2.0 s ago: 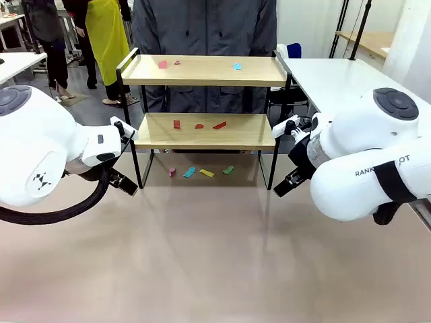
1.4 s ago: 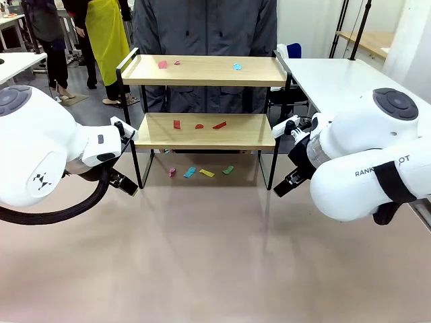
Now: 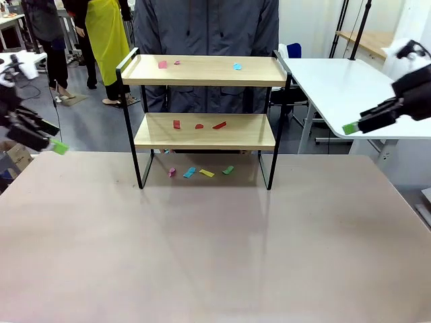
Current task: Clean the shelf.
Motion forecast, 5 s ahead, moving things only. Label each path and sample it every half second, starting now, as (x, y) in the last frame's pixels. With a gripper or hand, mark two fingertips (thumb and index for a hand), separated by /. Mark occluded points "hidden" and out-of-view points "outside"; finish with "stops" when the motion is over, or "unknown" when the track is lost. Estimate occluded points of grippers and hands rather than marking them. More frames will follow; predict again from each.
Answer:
robot's left gripper: (65, 151)/(59, 133) (52, 147)/(51, 128) (48, 148)/(46, 130) (54, 134)/(56, 118) (52, 139)/(58, 122) (56, 138)/(63, 120) (56, 139)/(64, 120) (52, 136)/(60, 117) stops
robot's right gripper: (363, 118)/(347, 129) (373, 132)/(361, 141) (375, 127)/(363, 137) (387, 120)/(379, 131) (373, 133)/(370, 145) (382, 122)/(380, 133) (386, 118)/(384, 128) (388, 112)/(386, 122) stops

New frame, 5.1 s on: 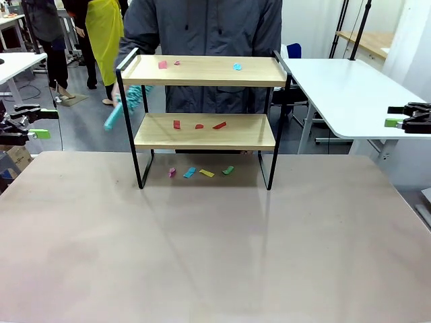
turquoise microfiber duster: (131, 100) (108, 87) (108, 85) (108, 84) (107, 83) (107, 82) stops
human hand on the left: (123, 94)/(116, 106) (98, 85)/(92, 96) (98, 84)/(91, 96) (97, 84)/(91, 95) (96, 83)/(90, 95) (95, 83)/(88, 95) (94, 83)/(87, 95) stops
robot's left gripper: (51, 135)/(60, 116) (51, 135)/(60, 116) (51, 135)/(60, 116) (51, 134)/(60, 115) (55, 77)/(53, 67) (81, 50)/(56, 45) (94, 72)/(68, 61) (94, 72)/(66, 61) (87, 87)/(54, 78) (96, 87)/(64, 84) (96, 106)/(64, 103)

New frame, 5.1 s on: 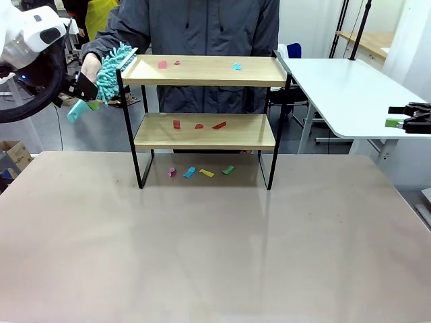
turquoise microfiber duster: (104, 80) (104, 81) (106, 81) (108, 82) (108, 88) (92, 98) (53, 120) (44, 144) (56, 168) (68, 193) (70, 198)
robot's left gripper: (95, 108)/(67, 105) (89, 113)/(69, 110) (84, 115)/(79, 114) (85, 115)/(80, 114) (86, 116)/(81, 116) (84, 117)/(80, 117) outside outside outside stops

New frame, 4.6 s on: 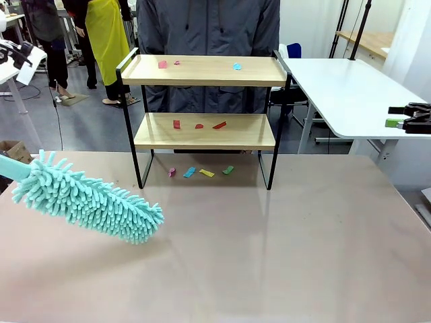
turquoise microfiber duster: (71, 198) (70, 198) (70, 198) (70, 198) (70, 199) (78, 192) (125, 162) (157, 142) (201, 126) (216, 123) (234, 121)
human hand on the left: outside outside (211, 101)/(203, 110) (214, 110)/(204, 120) (215, 111)/(204, 120) (214, 111)/(204, 120) (212, 112)/(204, 120) (212, 108)/(204, 117) (190, 111)/(183, 117) outside outside
robot's left gripper: outside outside outside outside outside outside (8, 144)/(10, 140) (69, 143)/(67, 139) (148, 137)/(144, 136) (173, 135)/(169, 135) (189, 138)/(184, 138)

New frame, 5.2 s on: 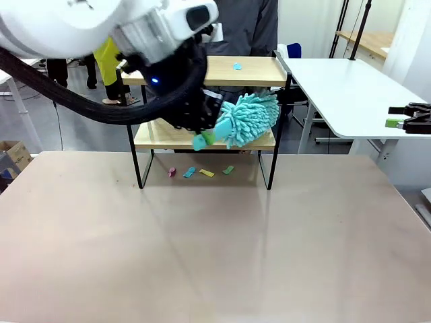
turquoise microfiber duster: (242, 120) (249, 121) (251, 125) (256, 133) (254, 133) (225, 133) (174, 133) (138, 127) (137, 120) (147, 115) (167, 113)
square red paper scrap: hidden (176, 124) (176, 124) hidden (176, 124) hidden hidden (117, 172) stops
small red paper scrap: hidden hidden (199, 126) (199, 126) (199, 126) hidden hidden (129, 178) stops
long red paper scrap: hidden hidden hidden hidden hidden hidden hidden (143, 164) (147, 177) (149, 184) (149, 184)
robot's left gripper: (213, 141)/(207, 141) (237, 145)/(231, 145) (245, 153)/(239, 153) (255, 168)/(249, 169) (251, 170)/(245, 171) (216, 171)/(210, 171) (164, 174)/(158, 174) (120, 169)/(113, 168) (123, 156)/(116, 155) (132, 154)/(126, 152) (134, 140)/(128, 139)

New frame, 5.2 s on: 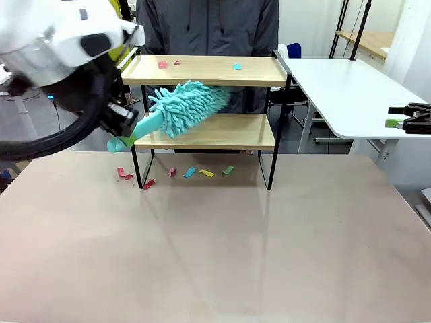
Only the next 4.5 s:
turquoise microfiber duster: (176, 113) (183, 150) (107, 189) (80, 195) (81, 196) (81, 197) (81, 197) (81, 197) (88, 194) (125, 172)
robot's left gripper: (132, 142)/(127, 140) (107, 173)/(106, 170) outside outside outside outside outside outside outside (3, 127)/(7, 124)

